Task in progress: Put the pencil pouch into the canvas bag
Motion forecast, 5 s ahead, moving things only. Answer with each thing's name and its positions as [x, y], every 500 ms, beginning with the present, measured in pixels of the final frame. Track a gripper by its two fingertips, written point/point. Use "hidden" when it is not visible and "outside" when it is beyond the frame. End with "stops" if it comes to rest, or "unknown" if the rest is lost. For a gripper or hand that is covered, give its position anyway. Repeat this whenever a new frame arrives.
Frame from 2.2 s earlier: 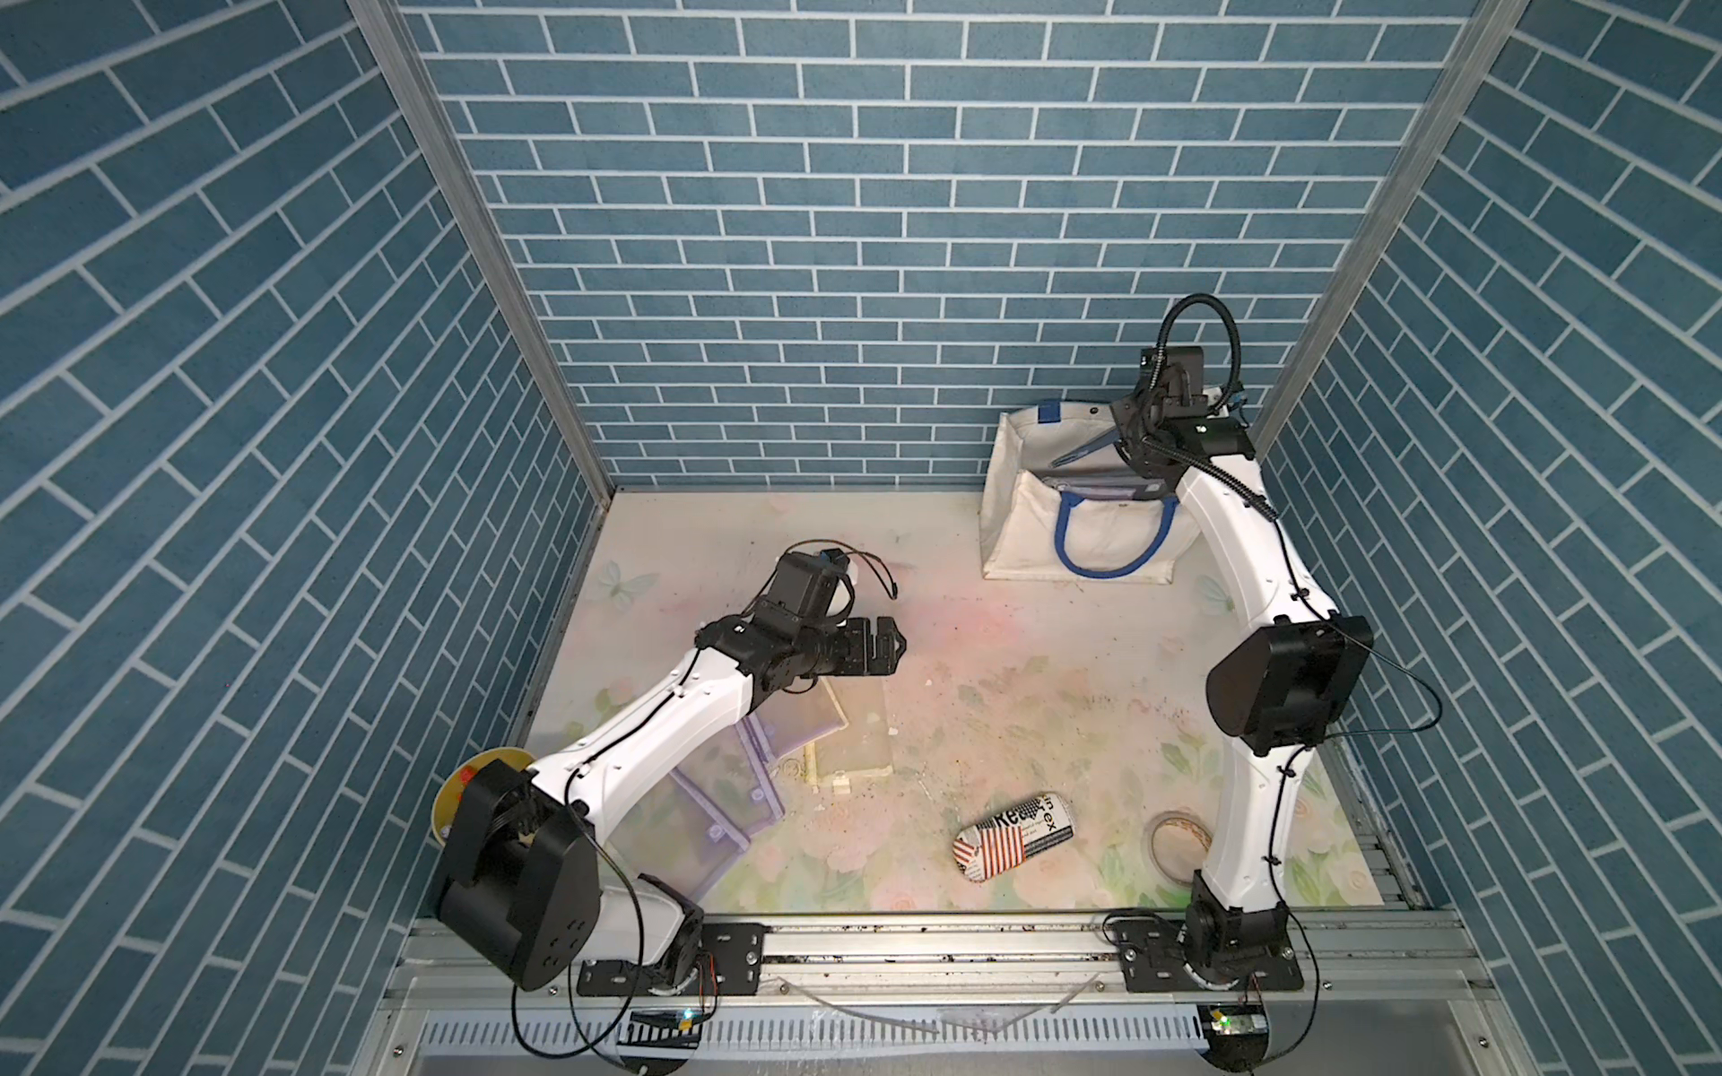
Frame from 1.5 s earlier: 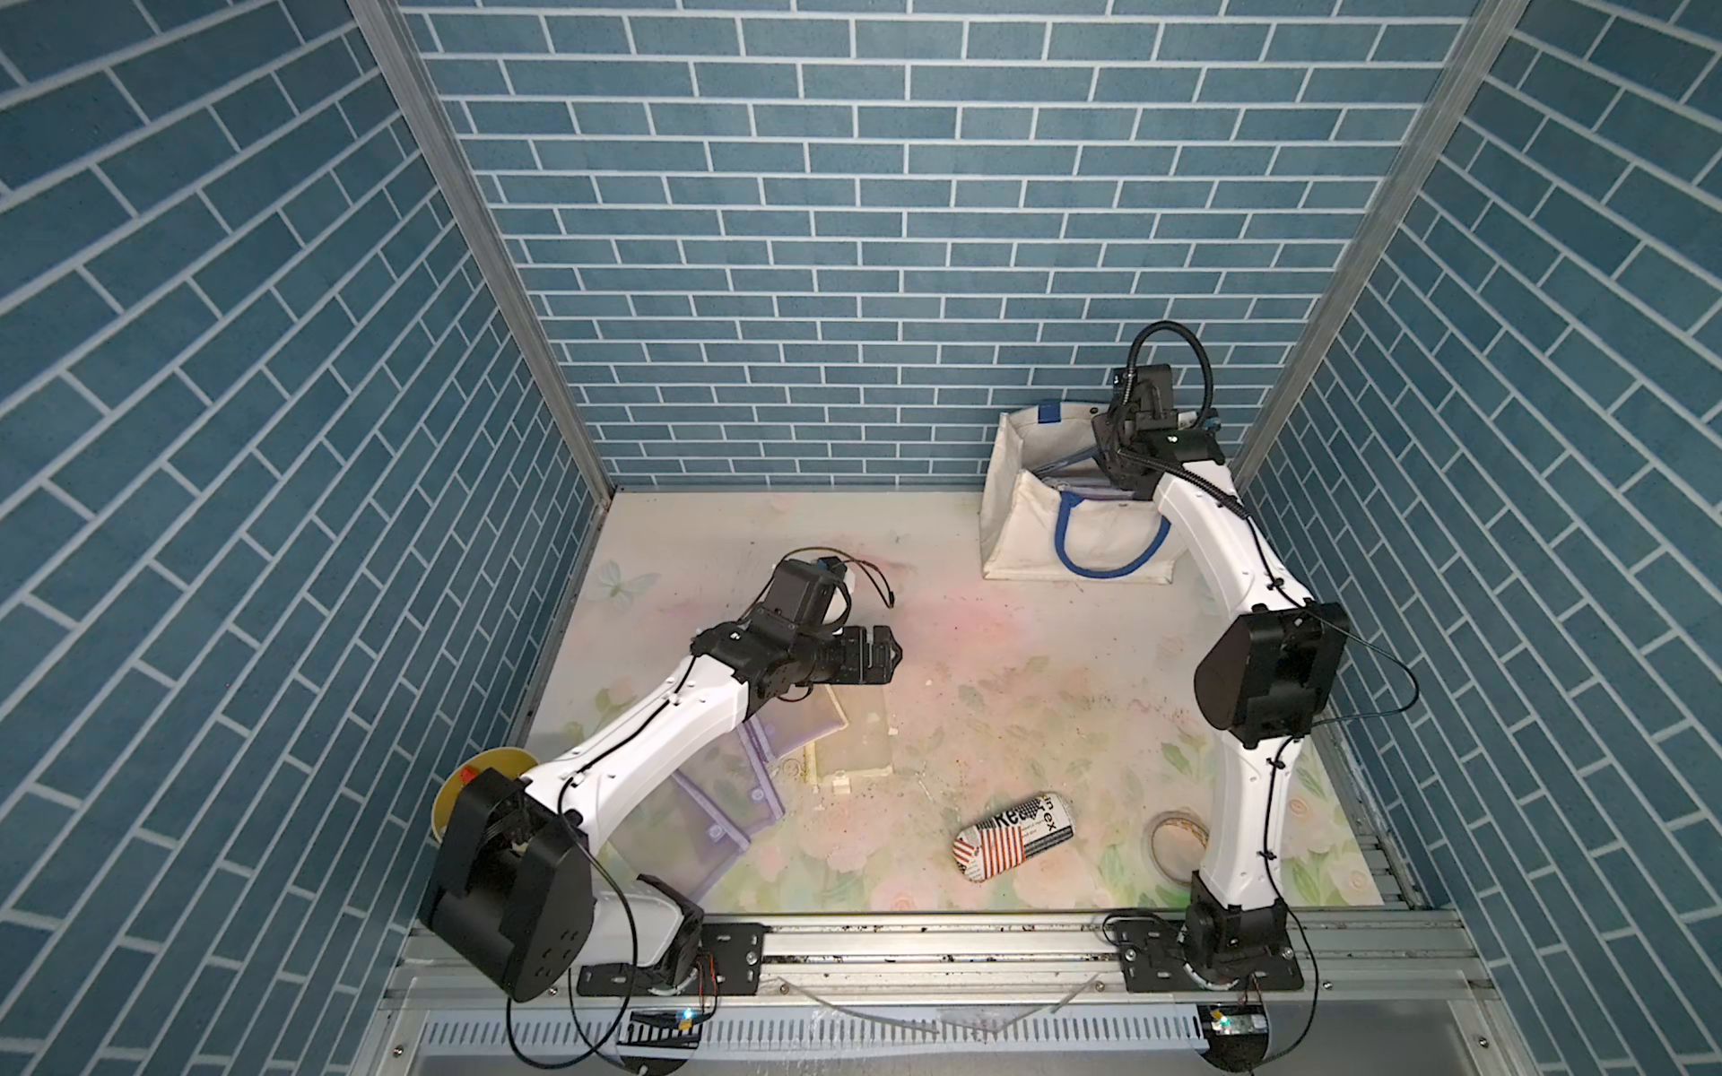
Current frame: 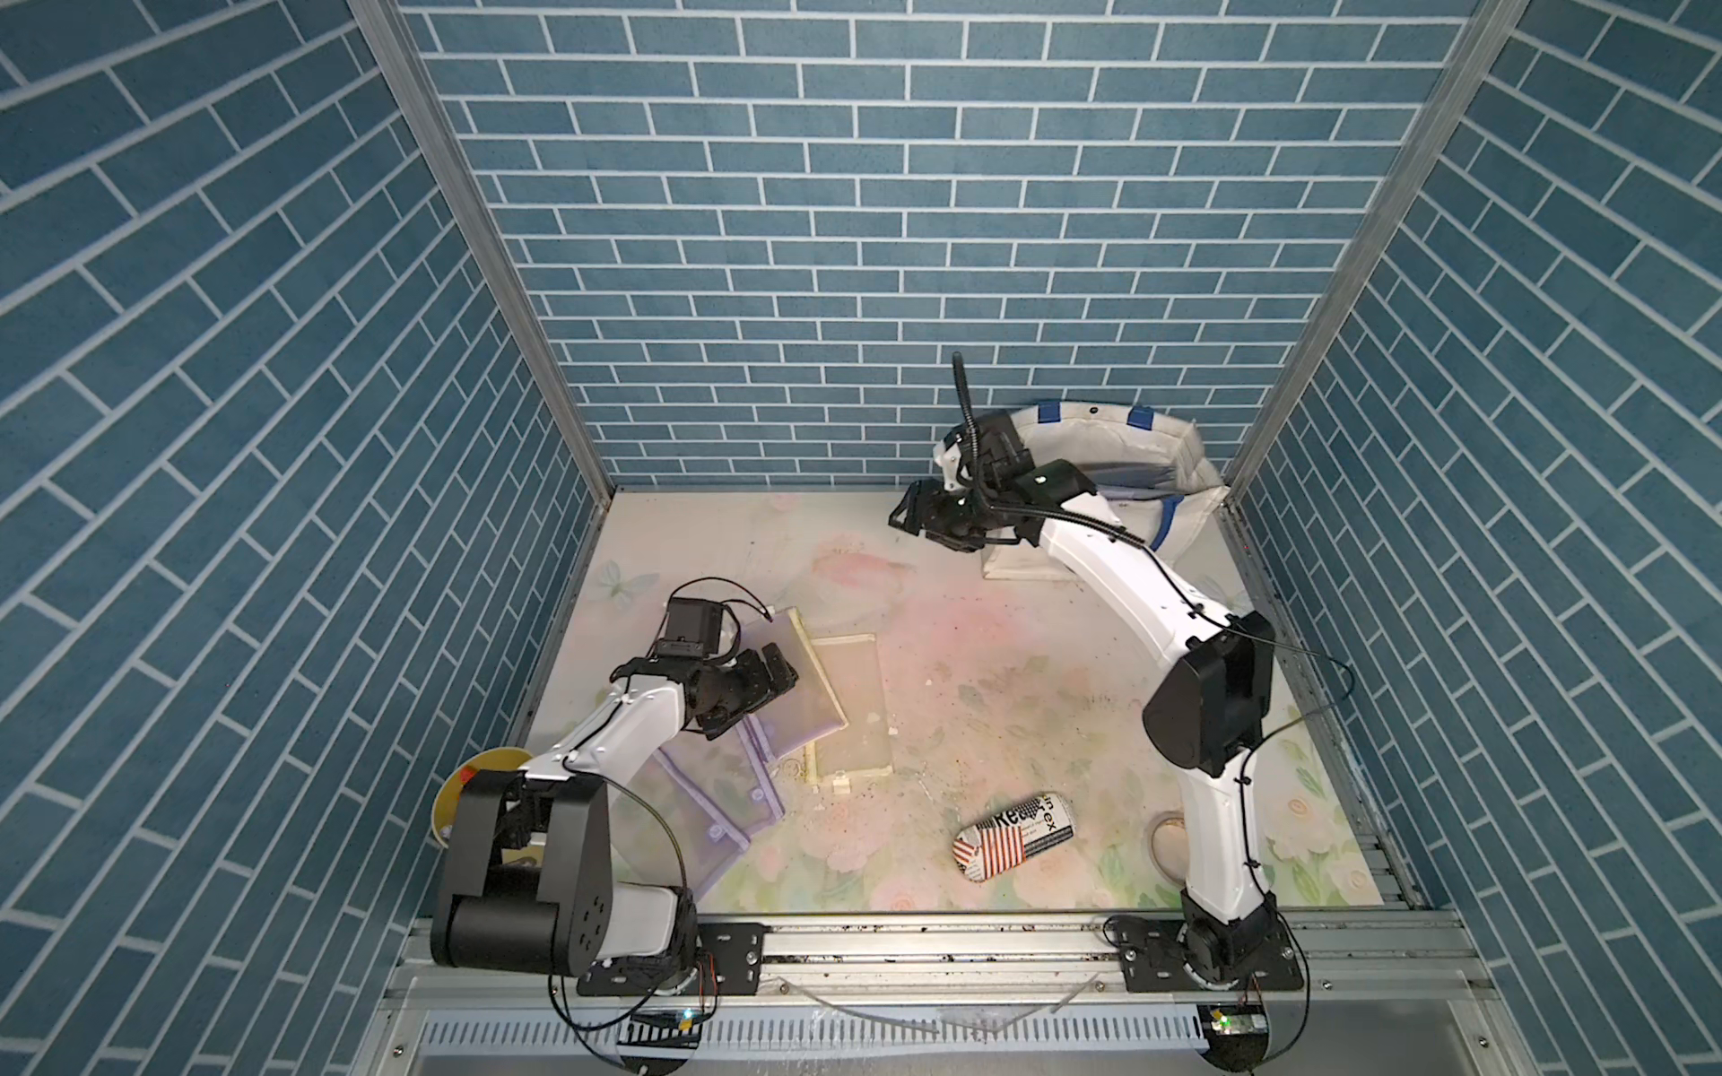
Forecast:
purple mesh pouch: [786, 699] [788, 683] [815, 672] [851, 661] [873, 659] [880, 659] stops
purple mesh pouch: [675, 820] [692, 820] [709, 814] [728, 802] [738, 799] [743, 797] stops
purple mesh pouch: [721, 769] [737, 764] [757, 753] [783, 738] [801, 734] [808, 733] stops
yellow mesh pouch: [788, 681] [799, 675] [822, 668] [852, 661] [871, 657] [879, 655] stops
yellow mesh pouch: [845, 710] [845, 710] [861, 706] [890, 700] [907, 699] [912, 699] stops
left gripper: [796, 678]/[778, 648] [783, 699]/[764, 672] [799, 695]/[780, 670] [828, 681]/[811, 661] [845, 684]/[831, 666] stops
right gripper: [909, 535]/[891, 519] [842, 646]/[818, 632] [833, 641]/[811, 628] [885, 629]/[864, 614] [894, 646]/[873, 632] [909, 646]/[887, 633] [920, 645]/[898, 632] [918, 650]/[895, 637] stops

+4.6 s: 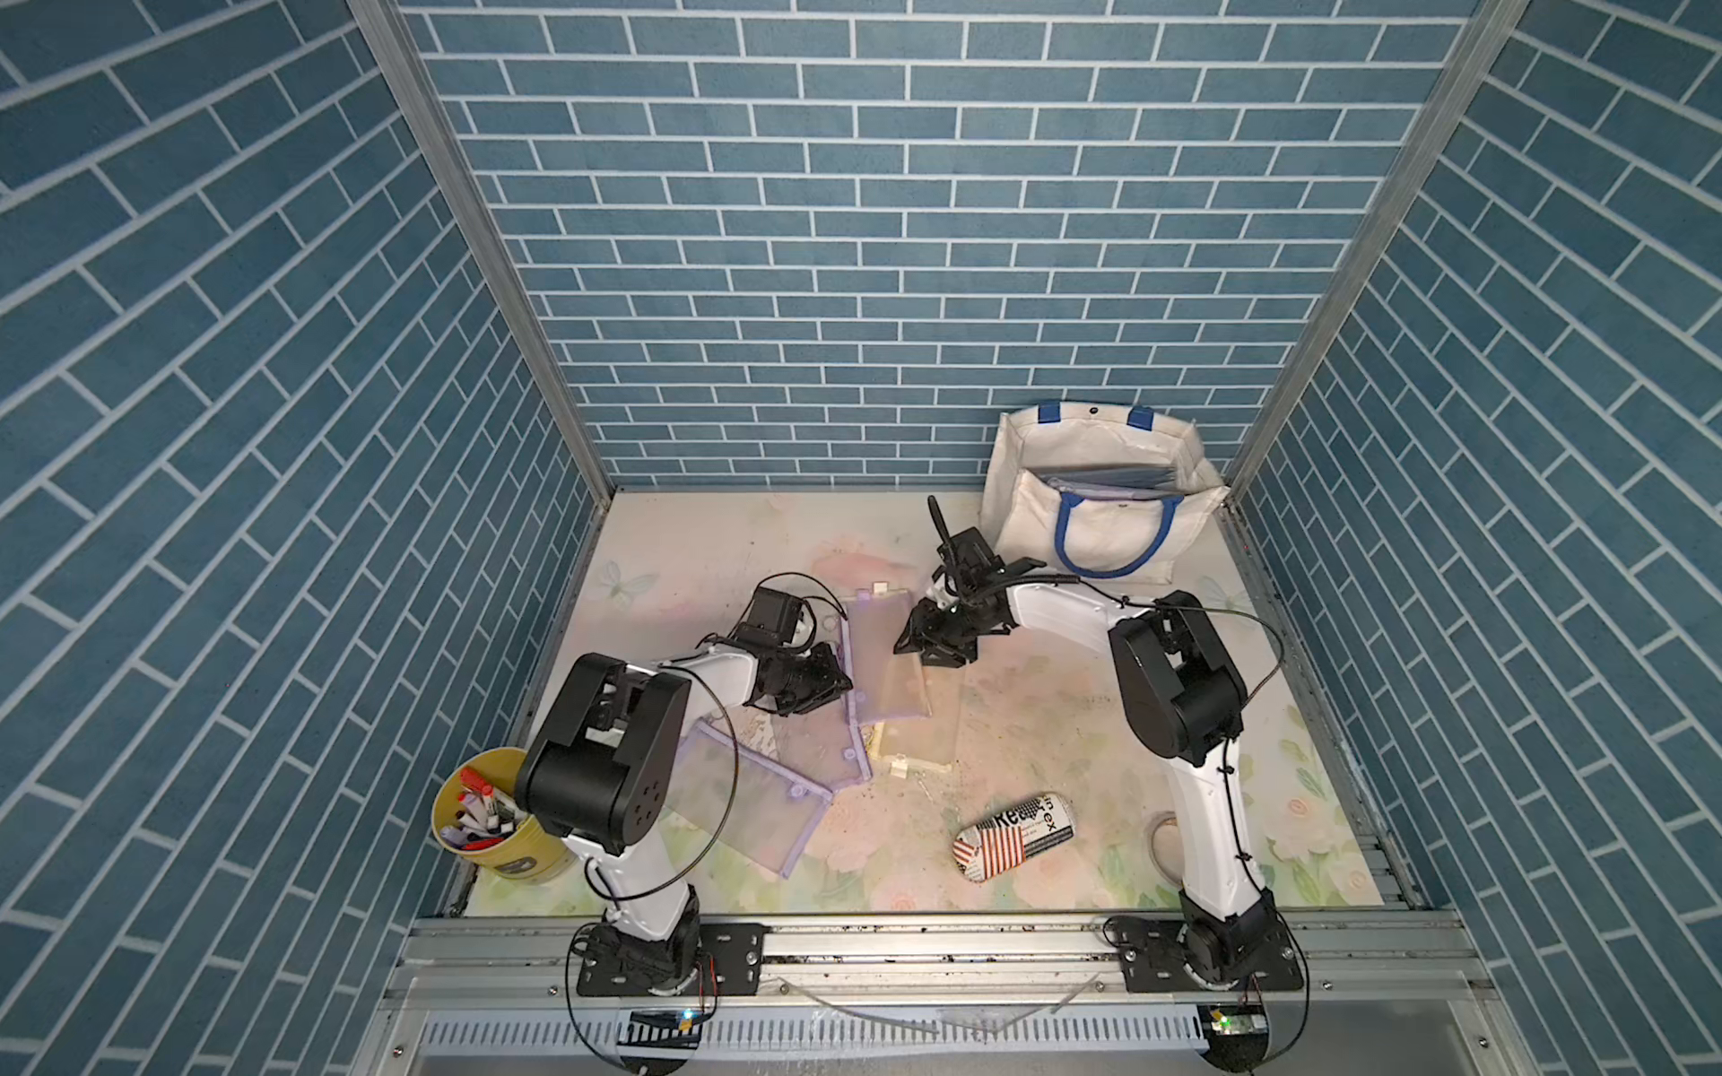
purple mesh pouch: [888, 656] [888, 656] [888, 656] [888, 656] [886, 654] [883, 651] [883, 651] [883, 651] [893, 629] [918, 576] [982, 523]
left gripper: [853, 686]/[839, 667] [853, 686]/[839, 667] [853, 686]/[839, 667] [853, 686]/[839, 667] [854, 685]/[839, 666] [856, 683]/[841, 664] [856, 683]/[842, 664] [857, 683]/[842, 664] [860, 676]/[847, 658] [865, 658]/[859, 641] [873, 652]/[871, 636]
right gripper: [917, 662]/[893, 648] [917, 656]/[893, 646] [917, 656]/[891, 646] [917, 655]/[891, 643] [914, 649]/[887, 637] [909, 645]/[884, 633] [909, 647]/[884, 634] [906, 645]/[881, 633] [908, 619]/[891, 611] [926, 559]/[918, 551] [994, 506]/[988, 495]

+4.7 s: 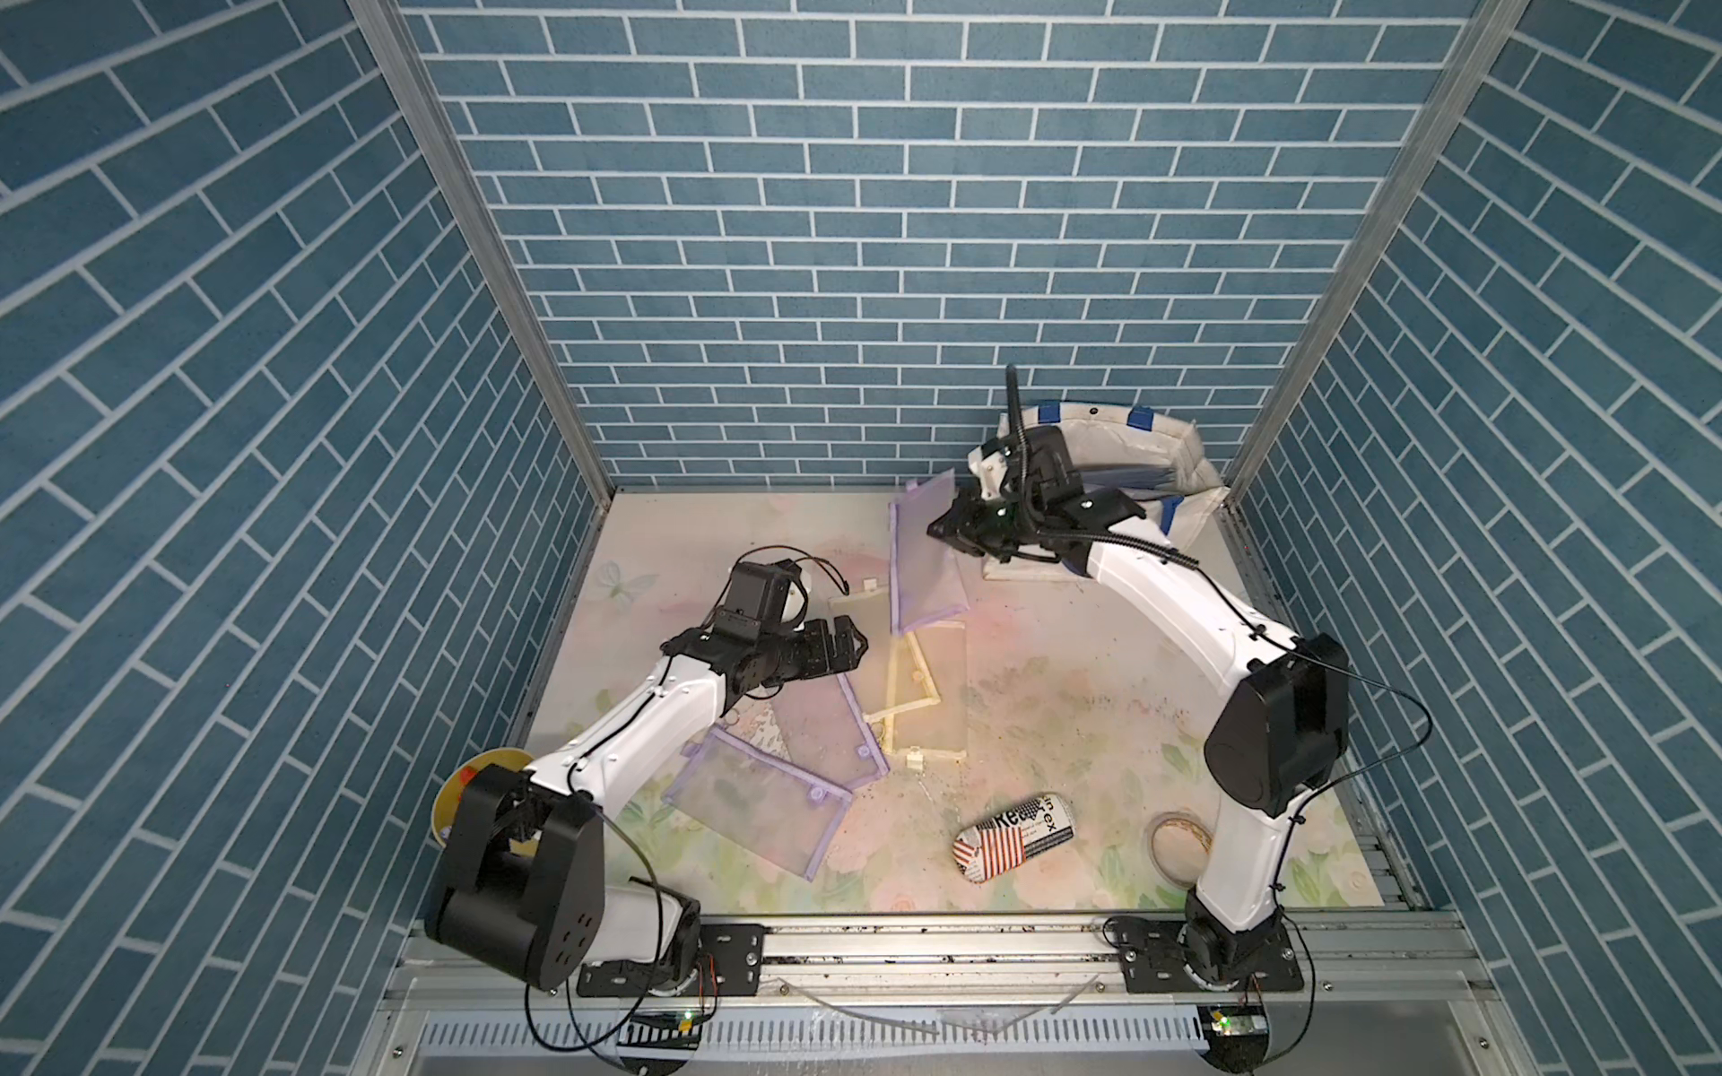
purple mesh pouch: [928, 554] [1017, 502] [1106, 449] [1087, 460] [1089, 479] [1097, 486] stops
purple mesh pouch: [761, 802] [761, 802] [761, 802] [761, 802] [761, 802] [761, 802] [761, 802] [761, 802] [763, 802] [774, 794] [806, 754]
left gripper: [866, 651]/[864, 635] [877, 652]/[876, 638] [888, 654]/[888, 640] [891, 654]/[891, 640] [888, 654]/[888, 640] [884, 651]/[884, 636] [856, 662]/[852, 643] [809, 726]/[798, 696] [791, 781]/[778, 747] [789, 792]/[774, 763] [806, 748]/[794, 730]
right gripper: [934, 535]/[928, 527] [1035, 487]/[1028, 473] [1135, 438]/[1127, 420] [1111, 452]/[1103, 438] [1098, 472]/[1088, 459] [1089, 460]/[1076, 438] [1000, 509]/[983, 489] [871, 620]/[848, 608] [815, 671]/[788, 661] [809, 702]/[782, 691] [821, 706]/[798, 706]

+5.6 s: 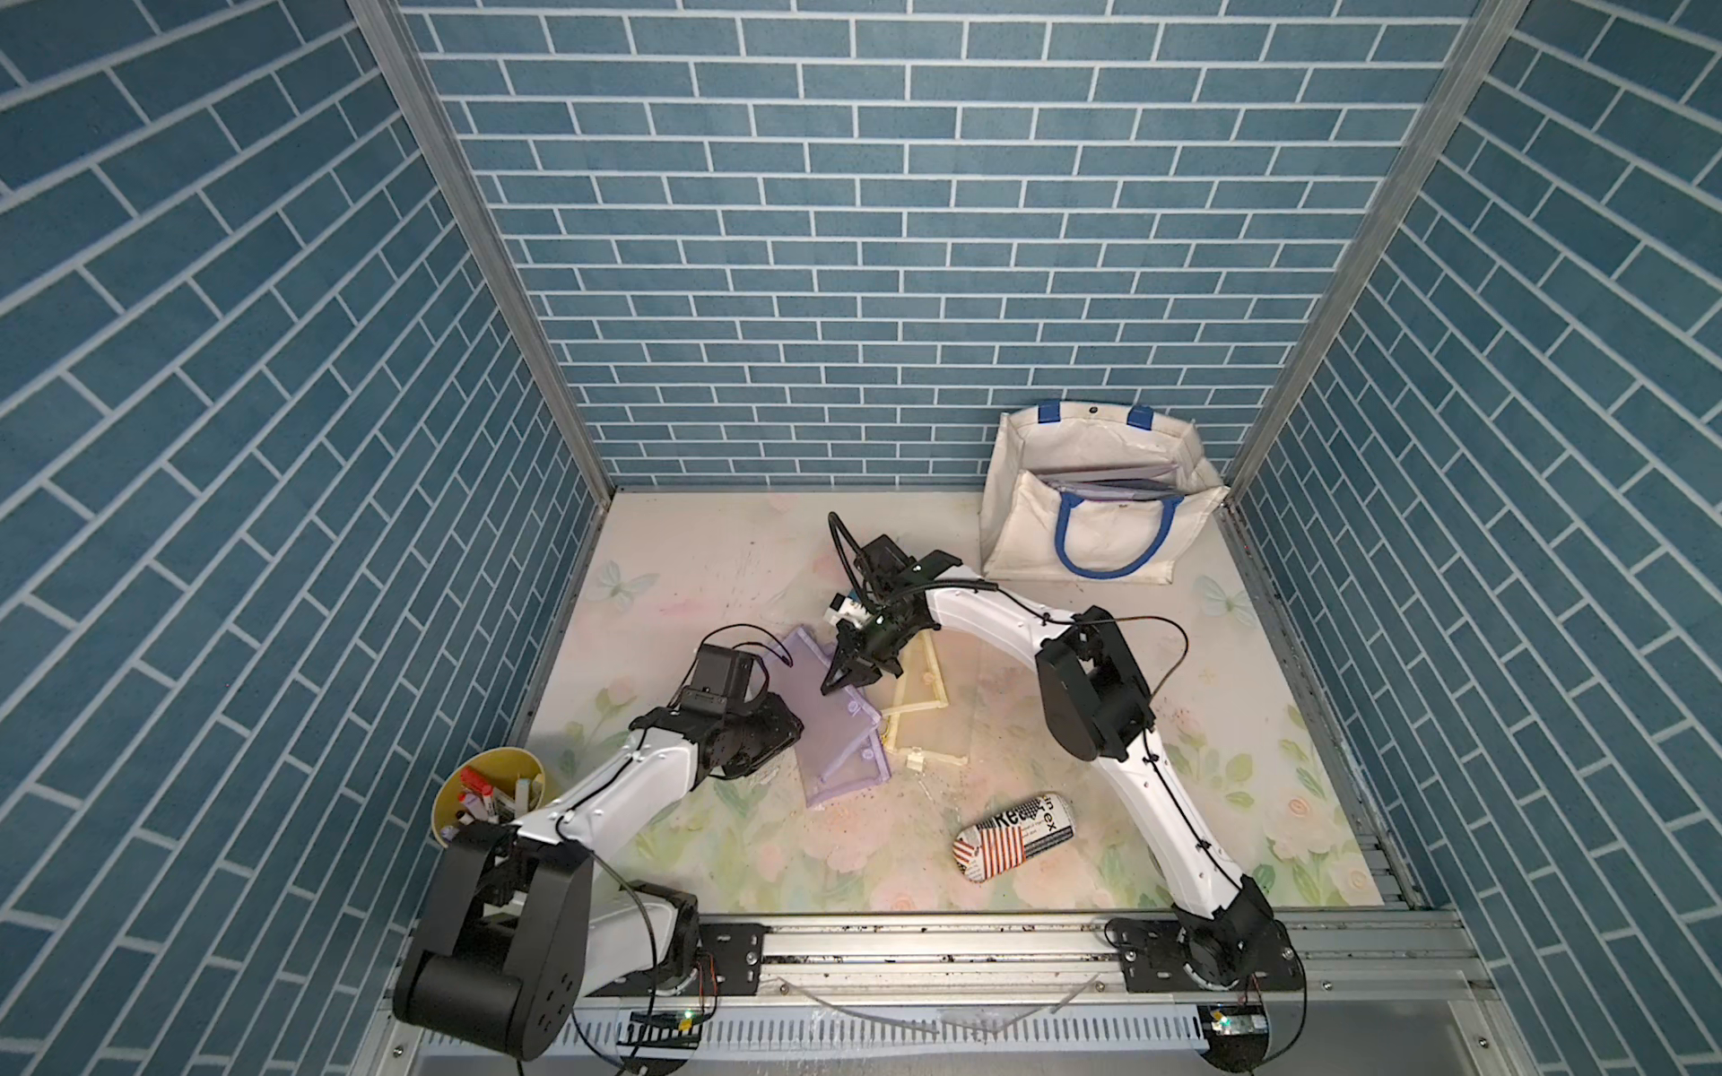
purple mesh pouch: [821, 707] [937, 590] [1054, 472] [1091, 445] [1079, 460] [1076, 455] [1087, 474] [1098, 481] stops
left gripper: [802, 729]/[791, 713] [840, 690]/[834, 676] [878, 651]/[876, 639] [891, 642]/[891, 629] [886, 650]/[886, 638] [883, 654]/[883, 643] [880, 658]/[880, 645] [876, 667]/[876, 654] [844, 702]/[836, 678] [830, 719]/[815, 694] [853, 687]/[837, 664]
right gripper: [831, 689]/[821, 691] [949, 573]/[940, 569] [1067, 458]/[1058, 447] [1111, 437]/[1103, 421] [1106, 461]/[1098, 442] [1101, 460]/[1092, 441] [1090, 468]/[1077, 433] [1095, 433]/[1078, 394] [971, 526]/[952, 507] [900, 644]/[875, 633] [920, 655]/[895, 643]

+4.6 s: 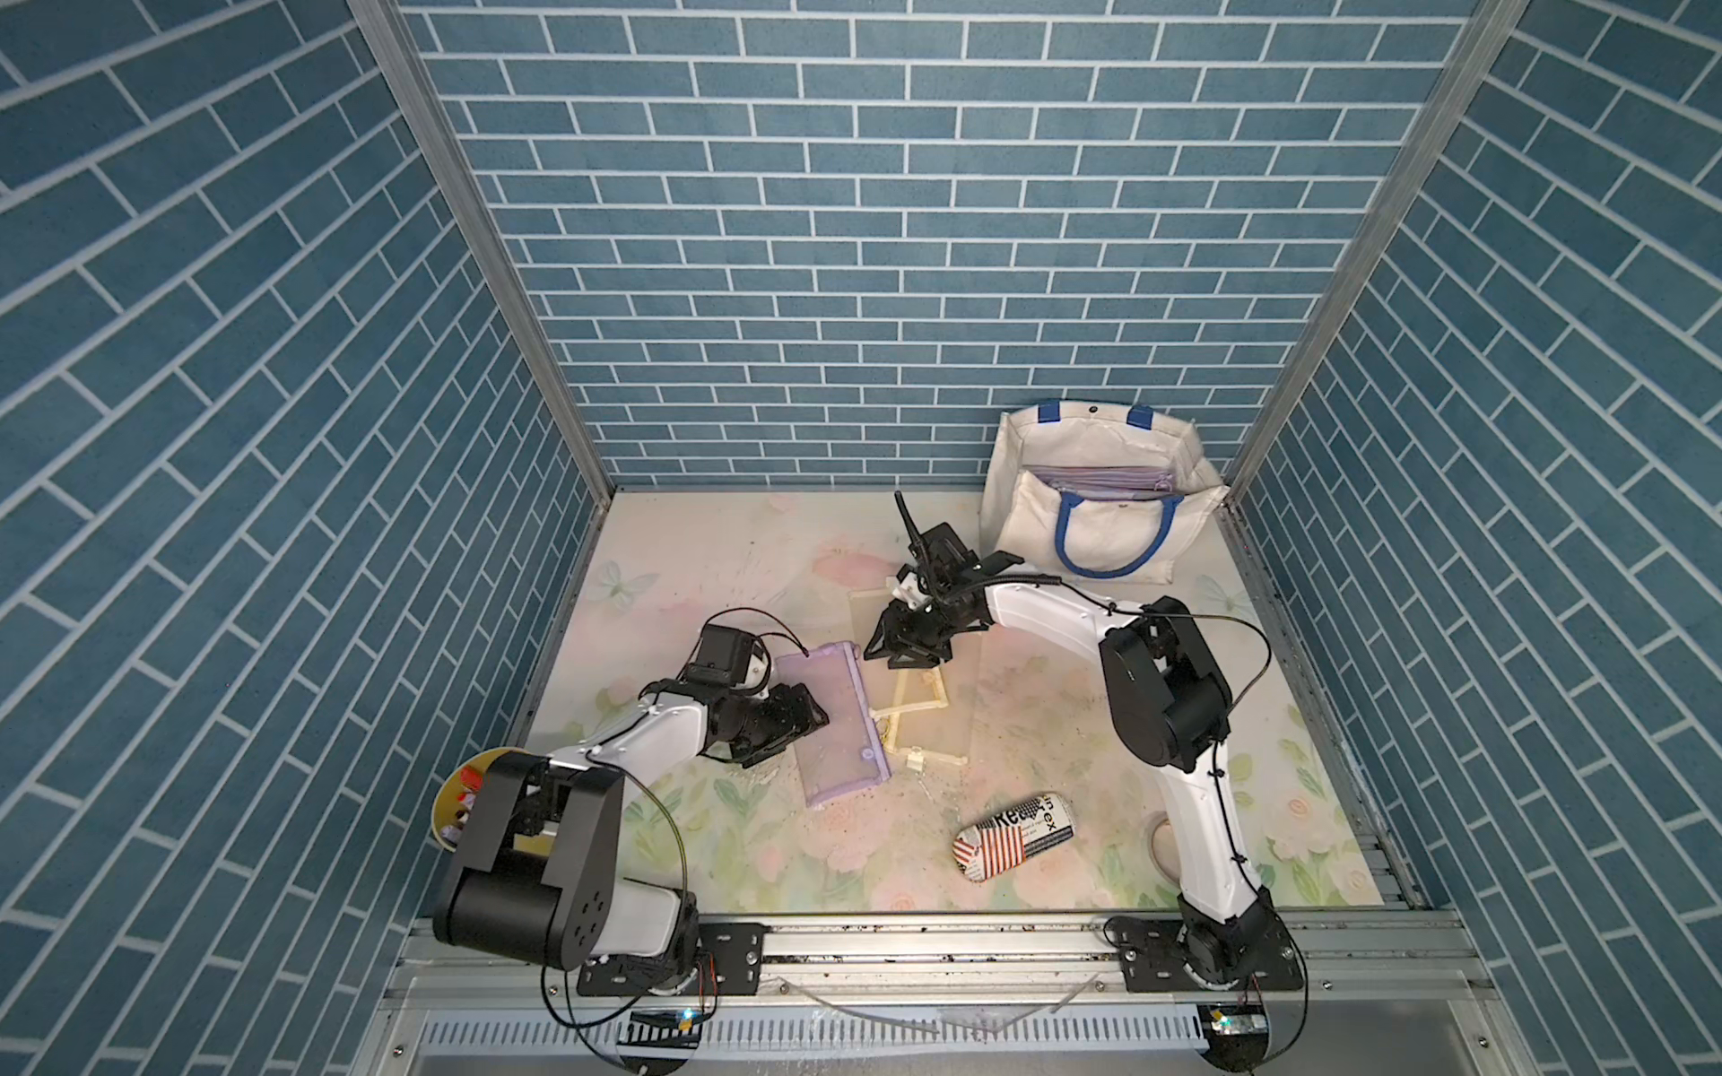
yellow mesh pouch: [899, 651] [899, 651] [901, 646] [901, 636] [888, 627] [893, 596] [902, 576] [910, 561] [917, 546] [1051, 415] [1080, 449]
left gripper: [829, 721]/[813, 697] [859, 679]/[843, 656] [885, 654]/[869, 634] [896, 656]/[882, 641] [889, 652]/[881, 642] [894, 624]/[893, 618] [902, 608]/[902, 603] [898, 600]/[883, 589] [891, 595]/[856, 576] stops
right gripper: [891, 667]/[864, 656] [928, 652]/[902, 640] [946, 646]/[922, 632] [936, 652]/[912, 638] [933, 657]/[908, 642] [931, 610]/[909, 585] [918, 556]/[903, 540] [922, 534]/[911, 523] [931, 519]/[923, 511] [1090, 403]/[1082, 385] [1123, 451]/[1115, 437]

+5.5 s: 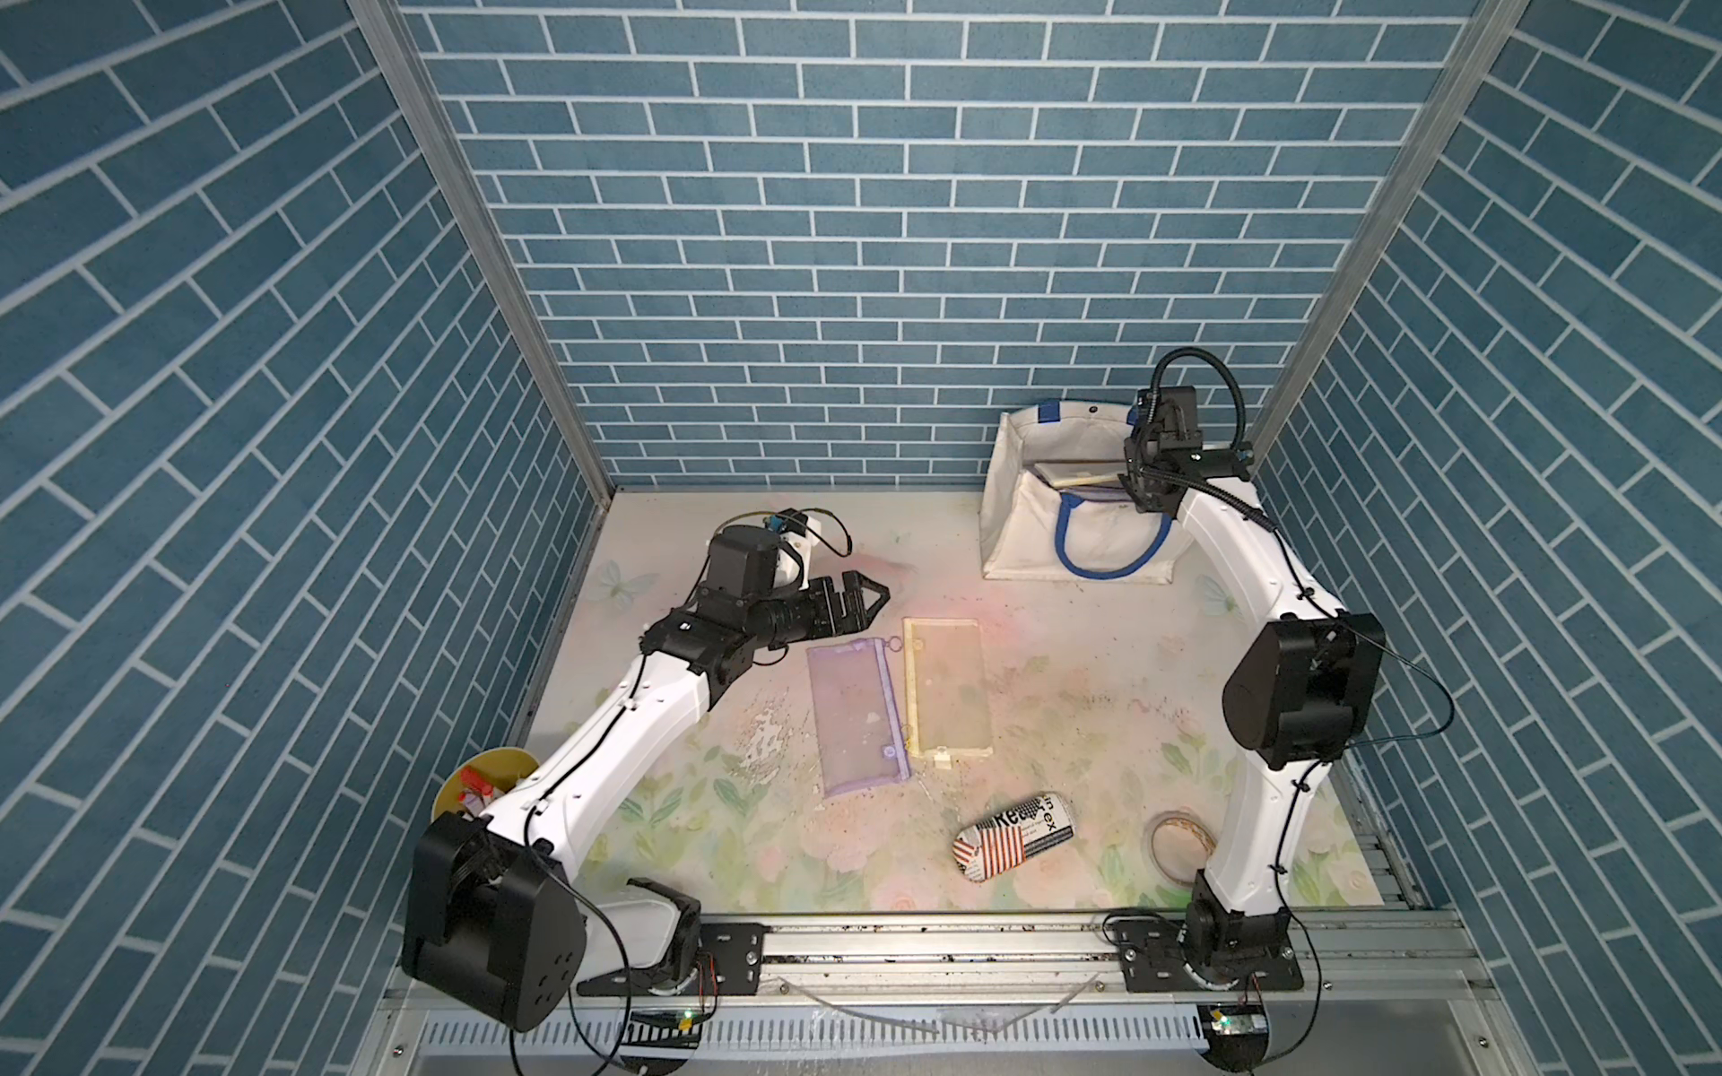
purple mesh pouch: [858, 716] [858, 716] [858, 716] [858, 716] [858, 716] [858, 716] [858, 716] [855, 701] [847, 670] [859, 641] [868, 630]
left gripper: [888, 592]/[858, 573] [892, 596]/[862, 575] [892, 603]/[864, 581] [868, 637]/[841, 611] [837, 684]/[812, 655] [831, 717]/[812, 693] [842, 709]/[825, 690] [845, 692]/[831, 677] [841, 665]/[831, 654] [847, 640]/[840, 631] [854, 625]/[848, 619]
right gripper: [1127, 490]/[1119, 476] [1125, 480]/[1117, 449] [1116, 452]/[1102, 420] [1036, 477]/[1016, 457] [933, 600]/[896, 586] [894, 666]/[862, 652] [887, 674]/[856, 658] [886, 662]/[858, 645] [893, 627]/[868, 609] [892, 612]/[865, 594] [882, 611]/[866, 599]

